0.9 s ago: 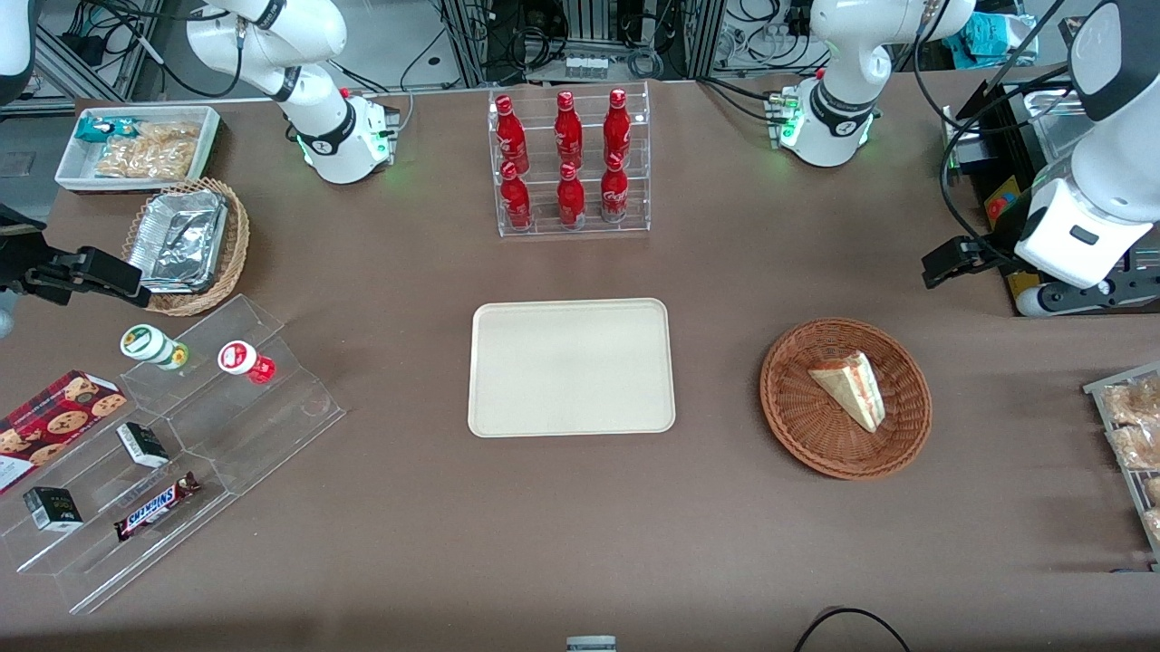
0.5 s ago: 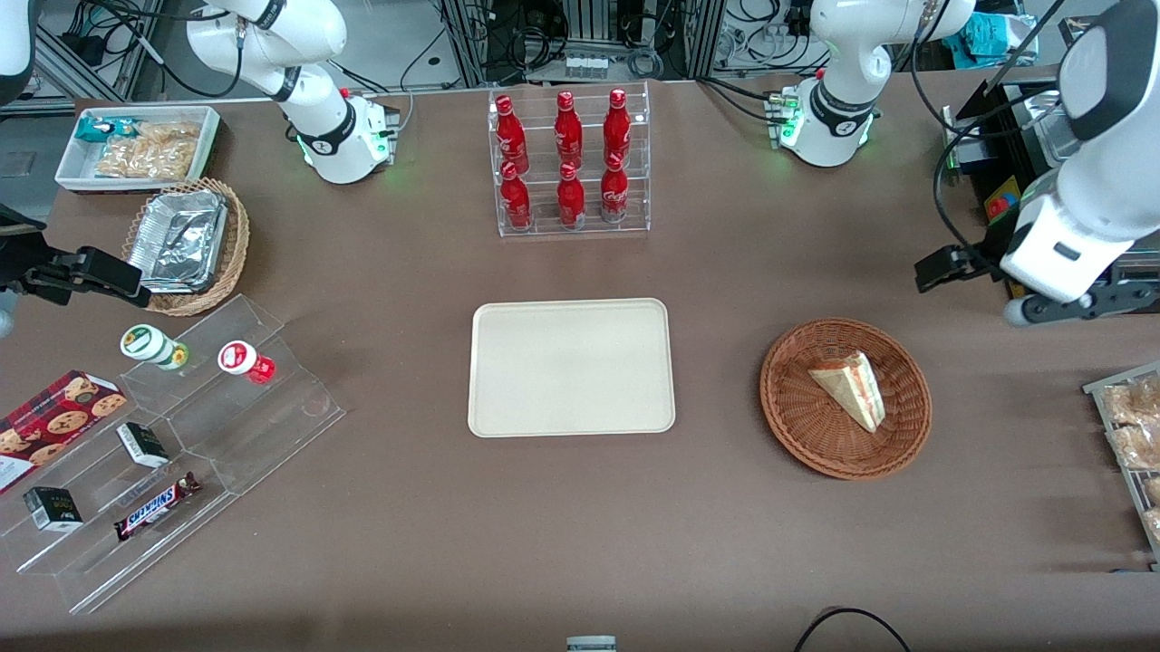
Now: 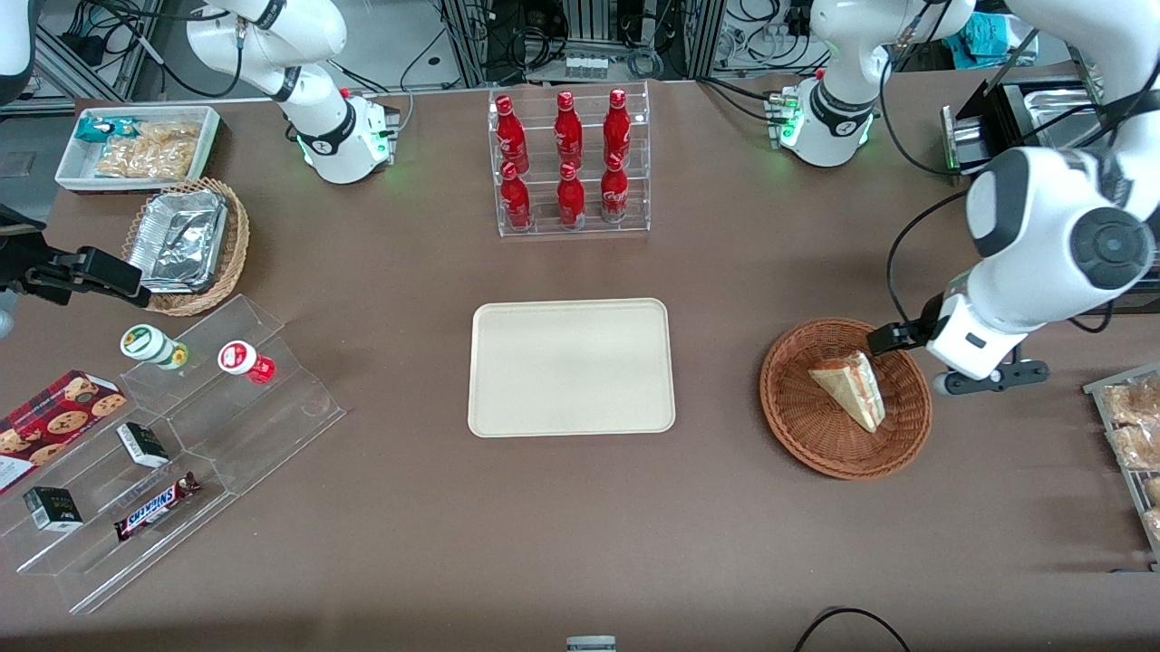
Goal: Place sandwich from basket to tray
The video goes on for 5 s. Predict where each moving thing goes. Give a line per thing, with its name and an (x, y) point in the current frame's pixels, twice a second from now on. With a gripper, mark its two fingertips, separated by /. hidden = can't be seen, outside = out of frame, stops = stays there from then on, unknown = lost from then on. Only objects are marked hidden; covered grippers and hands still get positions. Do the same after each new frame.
triangular sandwich: (852, 388) (852, 388) (852, 388) (852, 388) (855, 382) (815, 384) (736, 386) (653, 383) (571, 380) (571, 372) (570, 368)
gripper: (876, 349)/(933, 339) (860, 370)/(905, 348) (861, 384)/(884, 344) (846, 395)/(866, 355) (840, 377)/(850, 359) (831, 365)/(839, 362) (709, 368)/(717, 367) (605, 361)/(613, 359) (567, 356)/(575, 354) (571, 351)/(578, 349) (555, 345)/(582, 338)

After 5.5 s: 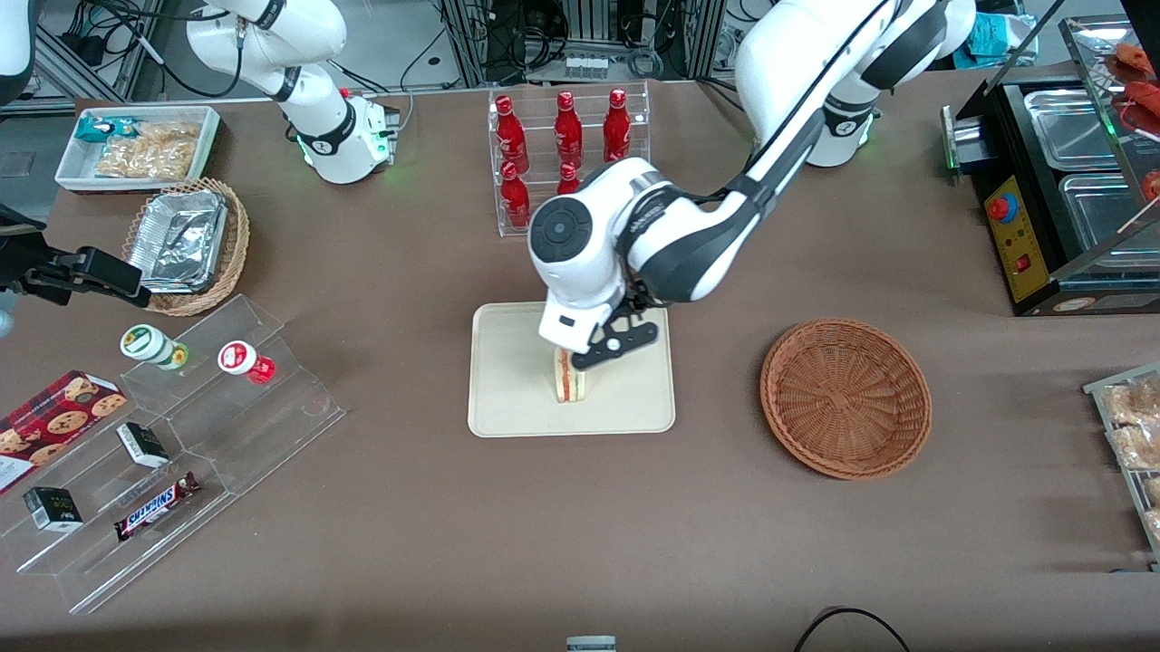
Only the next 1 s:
gripper: (584, 337)/(634, 316) (682, 360)/(733, 337) (783, 323)/(842, 308)

